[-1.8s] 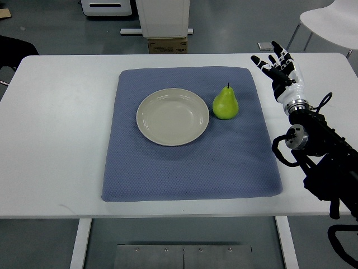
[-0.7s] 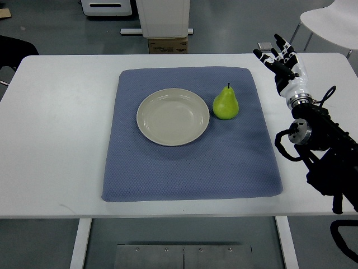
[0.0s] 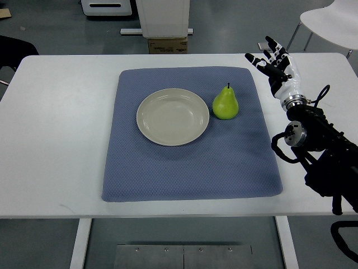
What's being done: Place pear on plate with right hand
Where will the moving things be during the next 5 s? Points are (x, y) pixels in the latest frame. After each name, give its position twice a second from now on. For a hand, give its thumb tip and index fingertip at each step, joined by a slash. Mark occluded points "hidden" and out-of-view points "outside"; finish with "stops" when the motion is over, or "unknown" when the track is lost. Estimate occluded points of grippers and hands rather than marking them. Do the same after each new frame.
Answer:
robot hand: (246, 55)/(266, 37) (240, 57)/(260, 39) (226, 72)/(245, 50) (218, 79)/(236, 53) (214, 85)/(231, 57) (212, 93)/(227, 64) (212, 100)/(226, 70) (212, 105)/(227, 75) (212, 109)/(225, 79) (210, 112)/(221, 84) (211, 101)/(220, 78)

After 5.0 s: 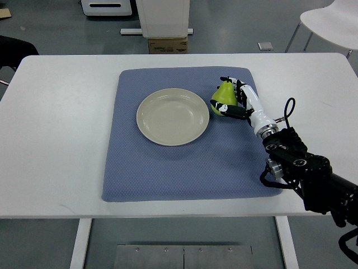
green pear: (224, 100) (220, 68) (206, 72) (191, 82) (182, 97) (183, 107) (185, 111) (179, 115) stops
robot hand: (211, 101)/(220, 78) (206, 70)/(217, 45) (191, 75)/(199, 47) (176, 87)/(182, 58) (168, 103)/(171, 74) (169, 112)/(172, 84) (171, 115)/(175, 88) (172, 122)/(176, 87) (183, 112)/(190, 76) (197, 97)/(206, 62) (215, 80)/(229, 49)

